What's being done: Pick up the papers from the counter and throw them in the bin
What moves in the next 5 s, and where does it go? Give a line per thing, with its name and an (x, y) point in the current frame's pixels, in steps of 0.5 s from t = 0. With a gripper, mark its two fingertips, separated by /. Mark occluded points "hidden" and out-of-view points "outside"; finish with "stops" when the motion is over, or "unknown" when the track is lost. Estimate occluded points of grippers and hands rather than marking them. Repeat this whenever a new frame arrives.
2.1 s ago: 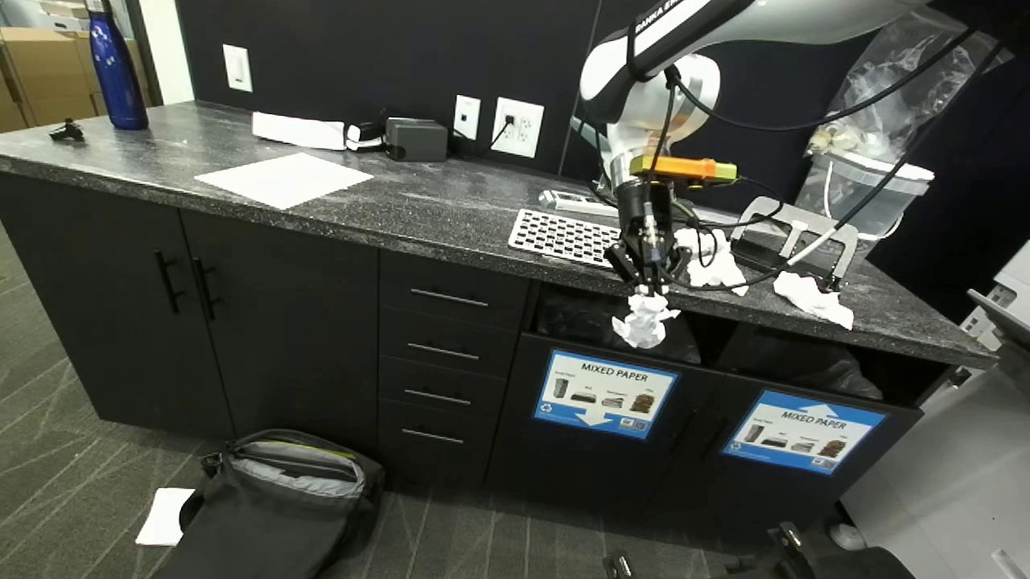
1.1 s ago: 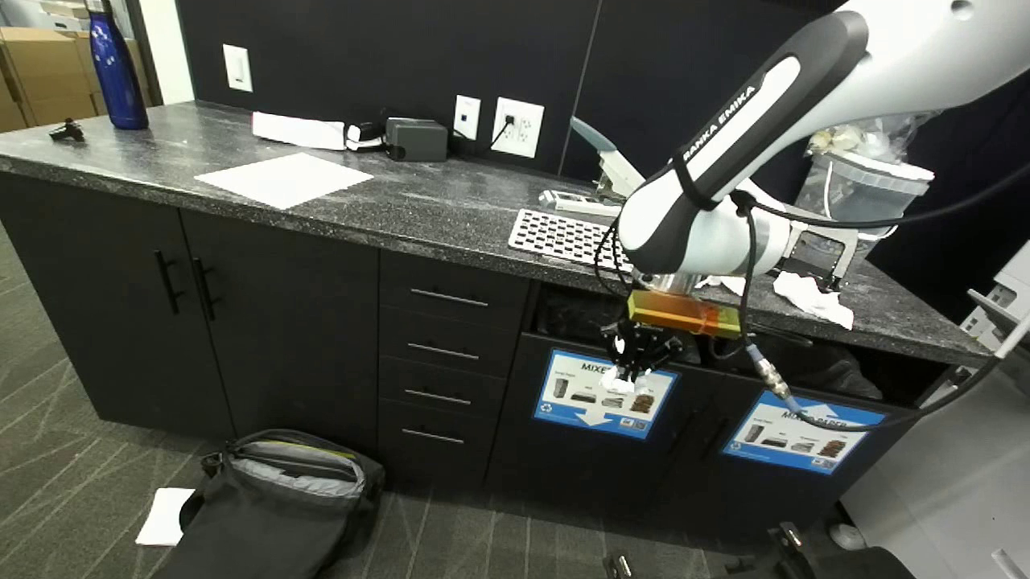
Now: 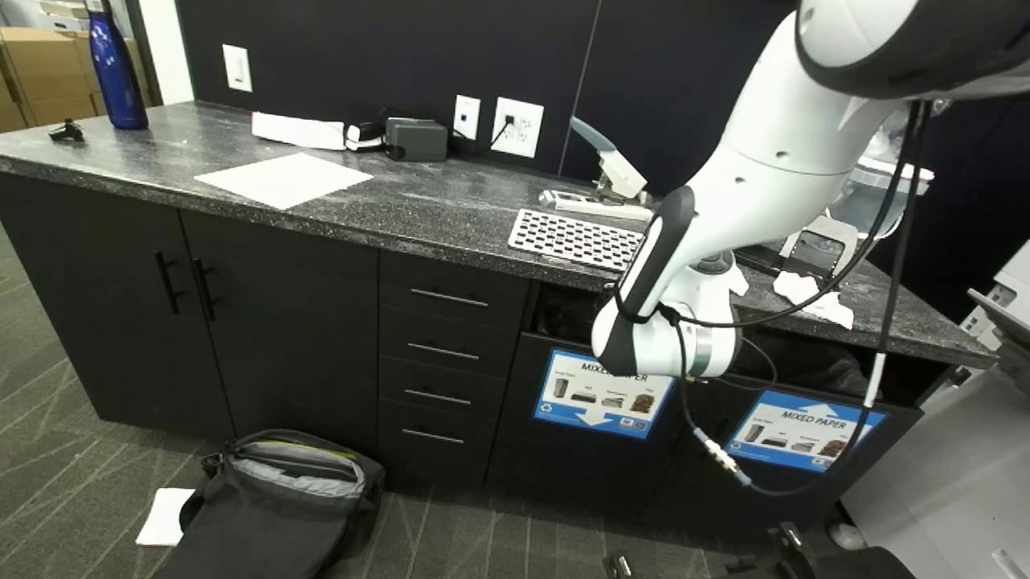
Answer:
gripper: (626, 345)/(622, 344) (616, 333)/(613, 332) (624, 329)/(608, 324) (643, 340)/(604, 330) (667, 350)/(619, 341) (720, 265)/(664, 255) (750, 207)/(697, 192) (718, 225)/(674, 214) (718, 223)/(676, 216) (731, 230)/(689, 228) (718, 242)/(680, 238)

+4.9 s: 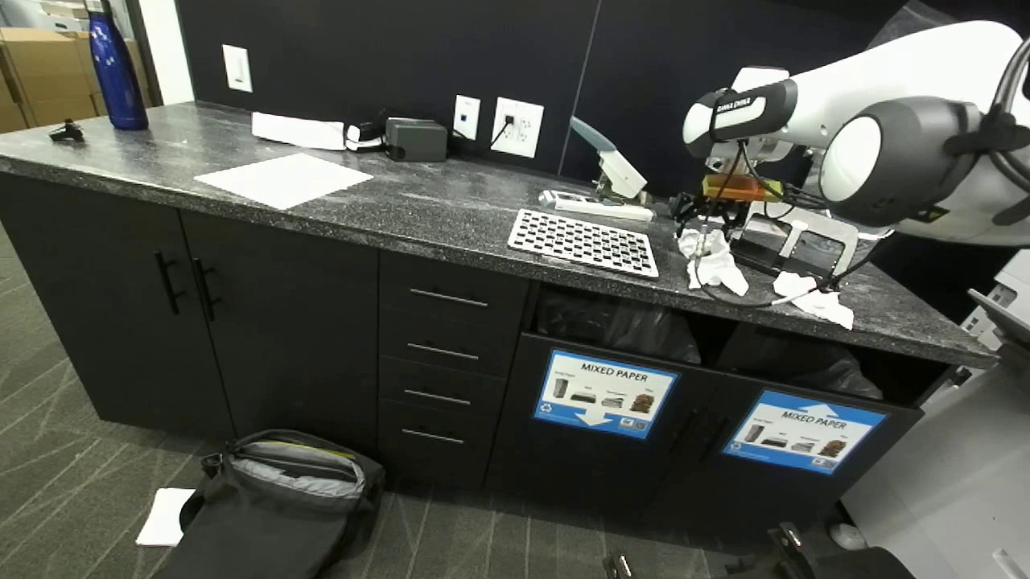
crumpled white paper: (694, 244) (690, 244) (686, 244) (674, 237) (661, 230) (649, 249) (619, 297) (589, 334) (587, 371) (597, 379) (606, 351)
gripper: (720, 240)/(681, 237) (704, 251)/(679, 248) (683, 244)/(676, 243) (642, 219)/(636, 219) (648, 220)/(641, 220) (672, 260)/(664, 260) (634, 306)/(627, 305) (597, 348)/(590, 348) (588, 378)/(581, 379) (597, 396)/(590, 396) (611, 355)/(604, 354)

